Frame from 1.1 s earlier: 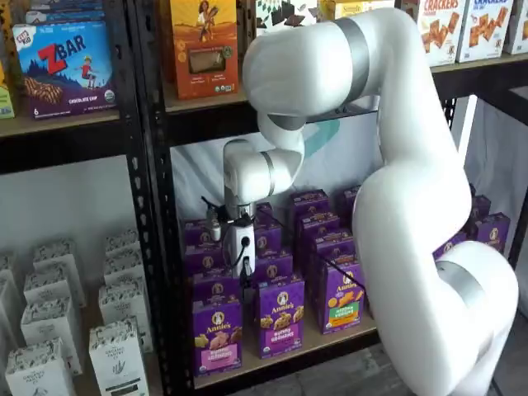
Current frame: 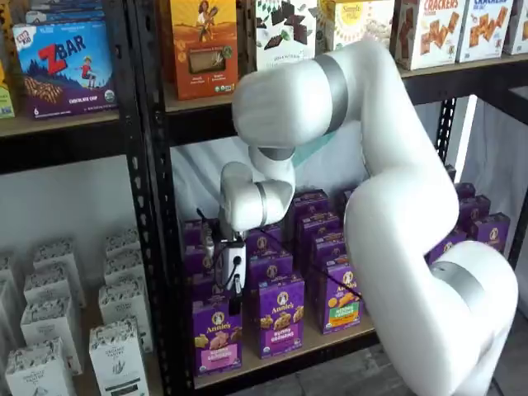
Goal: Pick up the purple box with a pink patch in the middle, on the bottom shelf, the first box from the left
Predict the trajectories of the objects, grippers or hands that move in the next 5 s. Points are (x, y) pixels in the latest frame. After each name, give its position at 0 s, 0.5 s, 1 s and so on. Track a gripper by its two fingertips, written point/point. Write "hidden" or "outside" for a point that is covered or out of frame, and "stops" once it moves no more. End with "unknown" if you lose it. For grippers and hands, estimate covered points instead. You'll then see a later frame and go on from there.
purple box with pink patch: (217, 337) (217, 337) (217, 337) (217, 337) (217, 337) (218, 339) (222, 340) (226, 338) (233, 337) (242, 315) (254, 293)
robot gripper: (234, 316)/(230, 300) (232, 323)/(228, 307) (229, 331)/(225, 314) (229, 331)/(225, 318) (229, 330)/(226, 321) (230, 329)/(227, 321) (232, 325)/(230, 318) (237, 322)/(234, 315) (244, 319)/(241, 312) (253, 296)/(250, 289) (267, 271)/(264, 265)

